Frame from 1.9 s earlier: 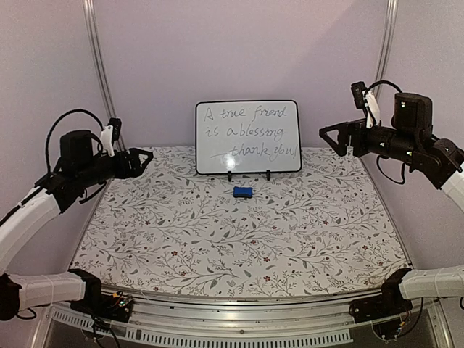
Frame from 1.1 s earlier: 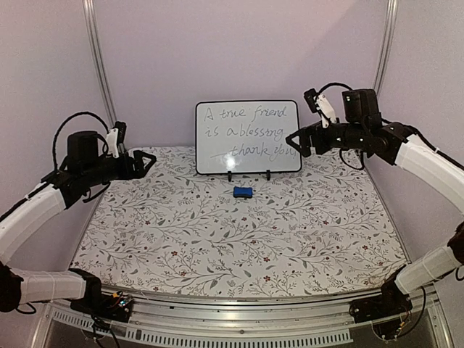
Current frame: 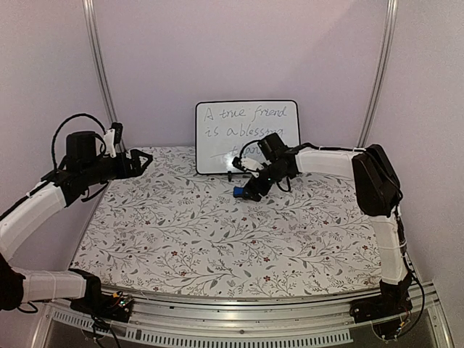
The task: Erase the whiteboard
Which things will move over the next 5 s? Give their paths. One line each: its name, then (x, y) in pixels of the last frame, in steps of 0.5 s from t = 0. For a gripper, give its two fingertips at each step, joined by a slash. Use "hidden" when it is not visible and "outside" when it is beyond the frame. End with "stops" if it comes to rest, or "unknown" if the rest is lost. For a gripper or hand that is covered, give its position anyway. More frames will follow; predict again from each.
blue eraser: (243, 192) (243, 192) (241, 193) (277, 208) (287, 210) stops
robot's left gripper: (131, 161)/(151, 158) (131, 161)/(151, 158) (131, 161)/(151, 158) (154, 175)/(176, 170) (209, 168)/(233, 166) (223, 175)/(241, 175) (224, 175)/(238, 175) (226, 179)/(235, 180) (229, 181)/(230, 181) (225, 184)/(227, 184) (222, 189)/(224, 189)
robot's right gripper: (242, 197)/(252, 182) (241, 198)/(249, 184) (243, 198)/(247, 192) (278, 213)/(286, 207) (295, 202)/(319, 195) (299, 182)/(325, 179) (290, 170)/(315, 171) (275, 163)/(293, 166) (267, 172)/(281, 174) (265, 175)/(277, 176) (261, 186)/(273, 185)

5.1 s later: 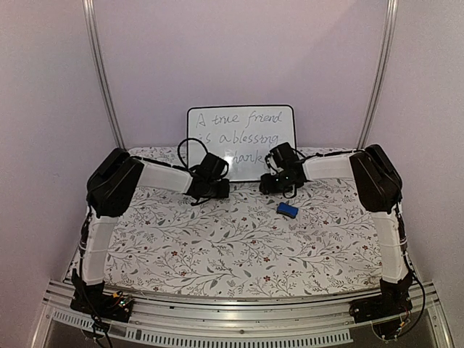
whiteboard with black frame: (242, 144) (231, 153) (226, 159) (223, 168) (222, 169) (222, 170) (222, 170) (222, 170) (222, 170) (222, 172) (224, 178)
robot's left gripper: (221, 190)/(223, 190) (213, 204)/(216, 203) (211, 213)/(214, 213) (213, 227)/(216, 227) (212, 231)/(224, 229) (193, 226)/(224, 224) (152, 155)/(183, 150) (132, 148)/(159, 144) (129, 149)/(155, 147) (124, 147)/(149, 143) (118, 145)/(143, 141)
robot's right gripper: (260, 189)/(272, 188) (269, 201)/(289, 198) (278, 192)/(299, 189) (282, 191)/(305, 188) (287, 192)/(311, 187) (284, 186)/(308, 180) (255, 203)/(275, 193) (252, 213)/(268, 205) (253, 214)/(263, 210) (256, 212)/(258, 212) (264, 220)/(266, 219)

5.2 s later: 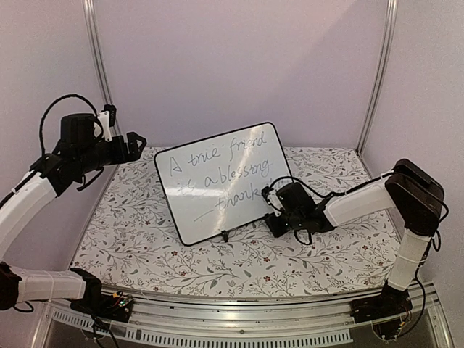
blue eraser: hidden (291, 215) (291, 215) (291, 215) (291, 215) (289, 216) (286, 216) (285, 217) (287, 222) (286, 228) (284, 232)
robot's left gripper: (119, 146)/(145, 141) (121, 150)/(145, 146) (117, 151)/(140, 145) (115, 151)/(137, 144) (115, 153)/(137, 145) stops
robot's right gripper: (267, 223)/(269, 222) (264, 219)/(285, 204) (279, 213)/(300, 199) (281, 223)/(301, 212) (278, 220)/(297, 210) (281, 228)/(297, 220) (280, 214)/(298, 206) (281, 220)/(293, 213) (289, 228)/(295, 225) (287, 235)/(304, 226) (281, 235)/(294, 225)

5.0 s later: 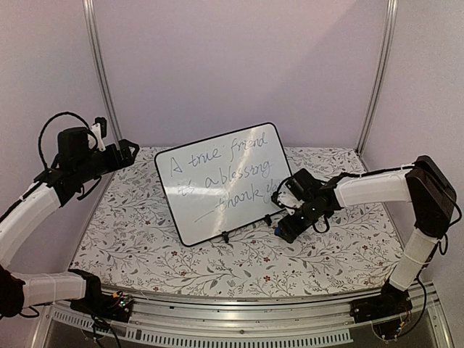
blue eraser: (284, 233) (283, 233) (283, 233) (283, 233) (283, 232) (275, 208) (268, 181) (266, 172) stops
robot's left gripper: (116, 155)/(138, 147) (116, 156)/(138, 148) (116, 156)/(138, 148) (116, 156)/(138, 148) (116, 156)/(138, 148) (121, 155)/(142, 148) (125, 154)/(145, 147) (139, 157)/(156, 151) (145, 149)/(161, 143) (157, 149)/(165, 146) (159, 152)/(165, 149)
robot's right gripper: (280, 235)/(293, 225) (280, 237)/(288, 231) (281, 236)/(288, 231) (282, 237)/(288, 232) (282, 236)/(287, 232) (272, 206)/(276, 201) (266, 183)/(268, 179) (264, 175)/(266, 171) stops

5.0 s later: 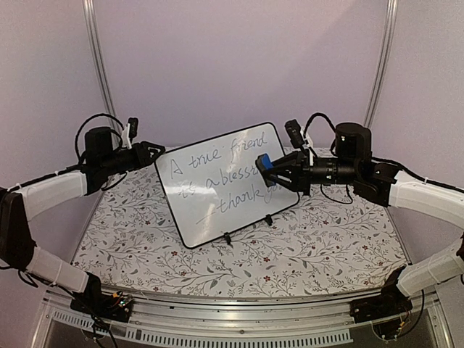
blue eraser: (266, 170) (265, 170) (264, 171) (262, 172) (261, 174) (261, 175) (259, 175) (257, 175) (255, 178) (246, 180) (226, 186)
robot's left gripper: (159, 153)/(165, 150) (162, 163)/(169, 160) (160, 146)/(175, 142) (170, 162)/(182, 160) (175, 167)/(183, 166) (176, 164)/(182, 163) (178, 163)/(180, 162) (179, 164)/(181, 164) (179, 165)/(180, 164) (180, 164)/(180, 164) (180, 171)/(180, 171)
robot's right gripper: (265, 173)/(267, 169) (264, 174)/(266, 169) (262, 173)/(264, 169) (261, 175)/(263, 171) (260, 177)/(262, 173) (259, 178)/(261, 174) (258, 181)/(260, 177) (255, 179)/(257, 175) (253, 181)/(255, 177) (249, 181)/(252, 177) (220, 186)/(224, 181)

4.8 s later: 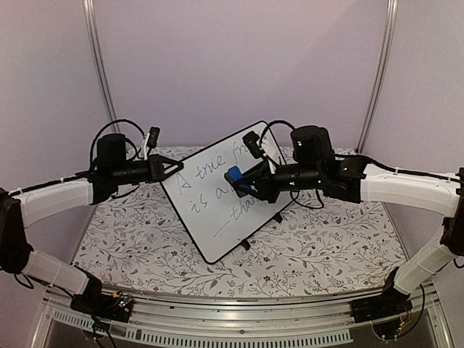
blue eraser: (236, 182) (207, 193) (193, 193) (191, 190) (187, 189) (182, 193) (186, 187) (186, 188) (190, 195) (185, 194) (186, 196)
robot's right gripper: (234, 186)/(238, 181) (199, 198)/(204, 192) (190, 195)/(195, 190) (190, 193)/(196, 188) (185, 195)/(191, 190) (183, 196)/(189, 191) (187, 189)/(193, 185) (186, 193)/(192, 188) (191, 203)/(197, 199) (183, 195)/(189, 191) (190, 206)/(196, 202)

